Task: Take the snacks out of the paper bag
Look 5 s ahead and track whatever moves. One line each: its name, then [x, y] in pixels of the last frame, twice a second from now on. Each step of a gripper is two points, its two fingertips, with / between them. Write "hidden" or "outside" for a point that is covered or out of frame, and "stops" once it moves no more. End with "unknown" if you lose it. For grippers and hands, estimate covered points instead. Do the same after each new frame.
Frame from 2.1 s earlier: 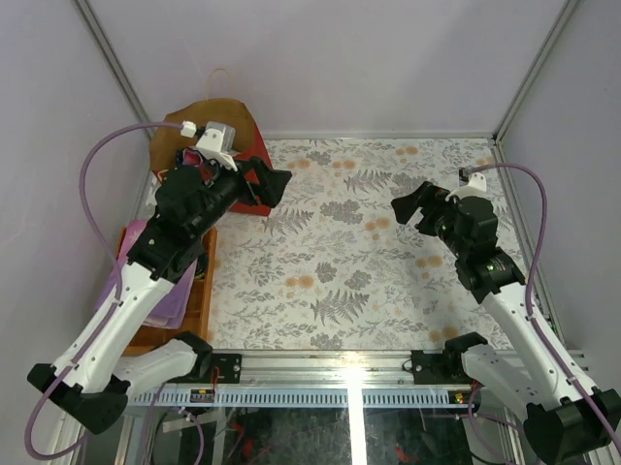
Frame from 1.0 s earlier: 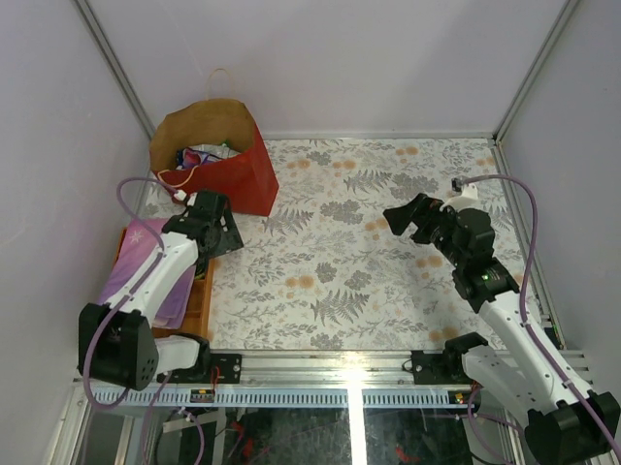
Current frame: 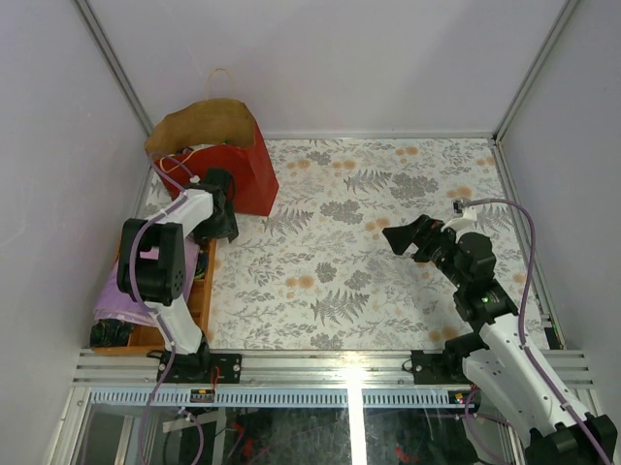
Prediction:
red paper bag: [213, 159] [214, 159] [214, 160] [214, 159] [214, 160] [214, 160] [214, 160] [214, 160] [214, 160] [214, 160] [229, 160]
wooden tray: [158, 291] [170, 290] [171, 281] [167, 265] stops
folded purple cloth: [148, 274] [161, 272] [165, 264] [162, 250] stops
purple candy packet: hidden hidden hidden hidden hidden hidden hidden hidden hidden [199, 164] [213, 164]
robot's left gripper: [207, 244]/[226, 241] [222, 243]/[222, 243] [230, 244]/[230, 244] [229, 232]/[229, 232] [211, 195]/[245, 199] [282, 178]/[302, 197] [231, 43]/[271, 51] [207, 17]/outside [245, 56]/[281, 51] [239, 120]/[273, 115] [251, 142]/[266, 142]
robot's right gripper: [384, 229]/[407, 232] [385, 230]/[408, 234] [383, 230]/[405, 234] [382, 230]/[403, 234] [380, 232]/[401, 236] [378, 234]/[399, 238] [381, 217]/[404, 222] [388, 223]/[413, 226] [384, 224]/[410, 228] [383, 232]/[409, 238] [381, 246]/[408, 253]

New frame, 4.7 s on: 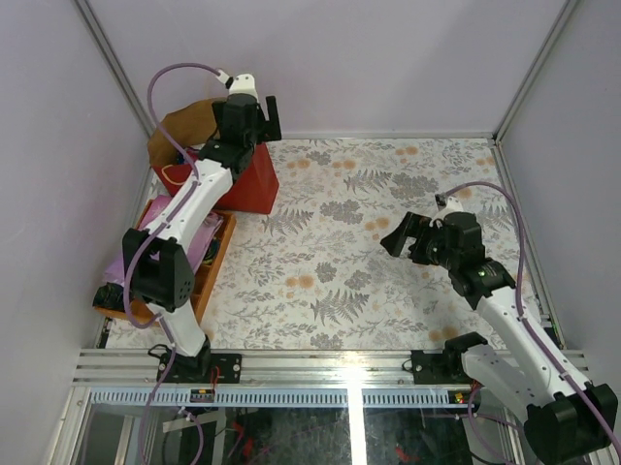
red paper bag: [214, 160] [236, 161] [257, 161] [268, 162] [273, 161] stops
purple candy packet: [199, 164] [219, 164] [239, 165] [250, 165] [255, 166] [260, 167] stops
silver snack packet: hidden hidden [263, 157] [266, 157] [271, 157] [276, 157] stops
robot's left gripper: [236, 127]/[270, 123] [261, 143]/[263, 143] [291, 146]/[291, 146] [313, 128]/[347, 138] [234, 167]/[251, 165] [255, 243]/[255, 243] [233, 230]/[233, 230] [226, 211]/[226, 211] [211, 201]/[211, 201] [202, 204]/[215, 192] [213, 217]/[225, 209]

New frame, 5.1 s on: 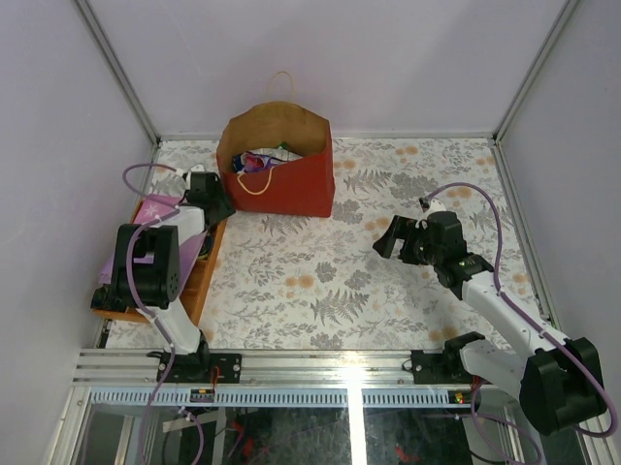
red paper bag: [278, 161] [279, 161] [279, 161] [278, 161] [278, 161] [278, 161] [278, 161] [278, 161] [278, 161] [281, 163] [294, 170]
wooden tray: [161, 263] [166, 263] [167, 275] [167, 282] stops
folded purple cloth: [156, 247] [159, 246] [160, 258] [159, 265] stops
purple candy packet: [260, 167] [260, 167] [260, 167] [260, 167] [260, 167] [260, 167] [260, 167] [260, 167] [260, 167] [262, 169] [277, 177]
silver snack packet: [277, 157] [277, 157] [277, 157] [277, 157] [277, 157] [277, 157] [277, 157] [277, 157] [277, 157] [279, 159] [295, 165]
robot's left gripper: [215, 217]/[228, 210] [224, 215]/[228, 213] [221, 223]/[225, 221] [219, 227]/[223, 226] [219, 228]/[222, 228] [202, 218]/[232, 209] [184, 153]/[217, 137] [200, 137]/[233, 128] [207, 138]/[227, 134] [217, 138]/[217, 138] [249, 150]/[249, 150]
robot's right gripper: [374, 245]/[399, 250] [373, 245]/[399, 250] [372, 247]/[397, 251] [372, 248]/[397, 252] [371, 251]/[397, 255] [364, 252]/[391, 254] [346, 185]/[377, 183] [319, 124]/[352, 121] [323, 133]/[331, 131] [334, 132]/[334, 132] [357, 147]/[357, 147]

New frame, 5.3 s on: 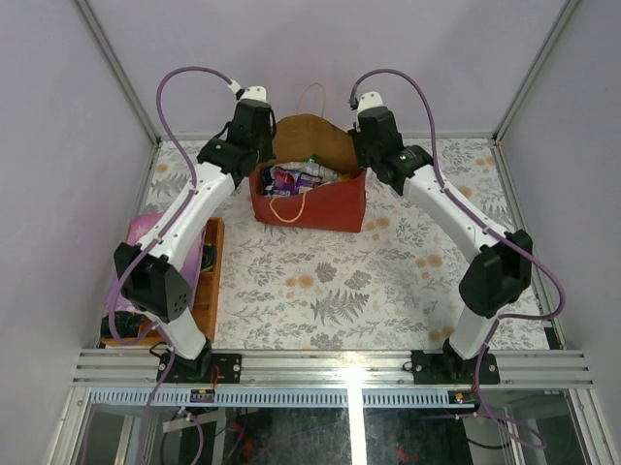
red paper bag: [309, 175] [310, 170] [311, 169] [311, 169] [311, 169] [311, 169] [311, 168] [308, 171] [304, 179] [305, 190] [305, 191]
purple candy packet: [293, 183] [293, 180] [293, 179] [293, 178] [293, 178] [293, 178] [293, 179] [294, 181] [298, 182] [313, 196] [317, 205]
yellow snack packet: hidden hidden hidden hidden hidden hidden hidden [331, 168] [320, 160] [319, 167] [325, 176]
silver snack packet: [311, 171] [310, 168] [310, 167] [310, 167] [310, 167] [310, 167] [310, 166] [306, 163] [299, 157] hidden hidden
robot's left gripper: [260, 148]/[260, 148] [243, 119]/[280, 119] [260, 105]/[292, 109] [276, 94]/[306, 102] [284, 75]/[308, 81] [268, 76]/[297, 80] [291, 96]/[291, 96] [279, 87]/[279, 87] [254, 94]/[254, 94] [307, 140]/[307, 140] [320, 150]/[320, 150]
robot's right gripper: [365, 148]/[365, 148] [361, 134]/[361, 134] [363, 133]/[363, 133] [361, 133]/[361, 133] [360, 133]/[360, 133] [360, 134]/[360, 134] [358, 134]/[358, 134] [349, 128]/[350, 127] [311, 112]/[341, 101] [349, 183]/[379, 181] [338, 211]/[359, 215]

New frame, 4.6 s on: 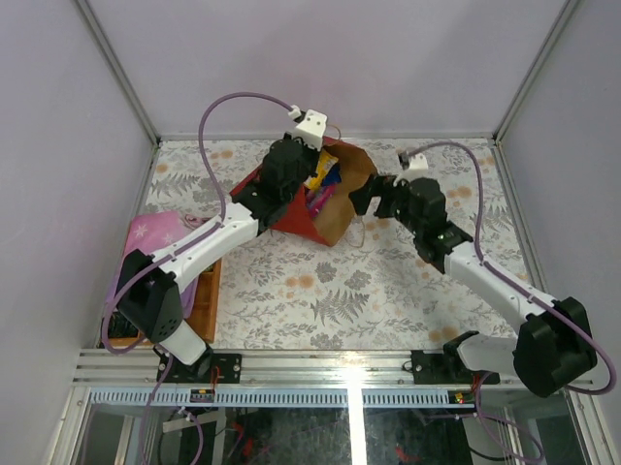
red paper bag: [306, 192] [305, 191] [304, 189] [304, 188] [295, 187] [288, 185] stops
purple candy packet: [316, 201] [317, 206] [318, 211] [319, 216] [305, 221] [305, 229] [360, 225] [398, 232] [420, 177] [435, 186] [441, 181]
yellow snack packet: [320, 171] [325, 177] [330, 183] [336, 189] [321, 193] [311, 199] stops
blue snack packet: [328, 177] [329, 177] [329, 177] [330, 177] [322, 180] [313, 183] stops
robot's left gripper: [313, 144]/[313, 144] [320, 150]/[320, 150] [318, 164]/[318, 164] [317, 171]/[317, 171] [308, 171]/[308, 171] [290, 174]/[290, 174] [293, 177]/[294, 177] stops
robot's right gripper: [350, 193]/[378, 192] [336, 211]/[357, 215] [334, 225]/[350, 232] [323, 219]/[335, 225] [302, 215]/[303, 215] [300, 227]/[301, 228] [366, 226]/[367, 226] [407, 229]/[407, 229] [428, 173]/[430, 174] [432, 166]/[453, 186] [422, 169]/[437, 184]

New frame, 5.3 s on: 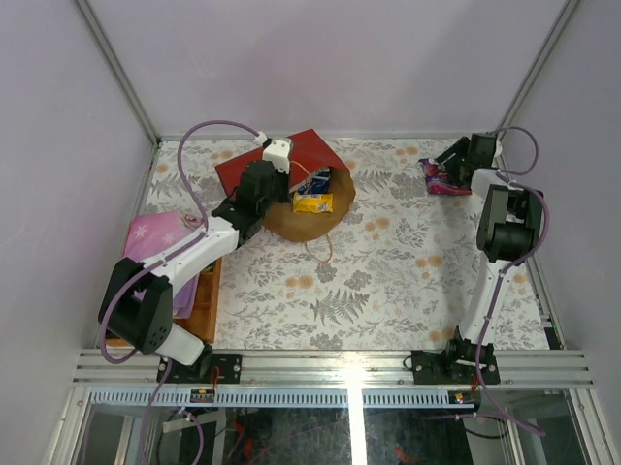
robot's left gripper: [288, 178]/[288, 178] [284, 177]/[284, 177] [281, 173]/[281, 173] [275, 171]/[279, 171] [277, 171]/[282, 171] [282, 173]/[286, 173] [283, 174]/[288, 174] [284, 173]/[287, 173] [286, 173]/[287, 173] stops
robot's right gripper: [438, 158]/[450, 173] [444, 150]/[454, 166] [385, 163]/[401, 173] [324, 206]/[343, 212] [309, 199]/[327, 211] [314, 197]/[333, 210] [314, 199]/[334, 211] [313, 200]/[333, 212] [314, 199]/[331, 210] [321, 198]/[326, 202] [327, 210]/[327, 210]

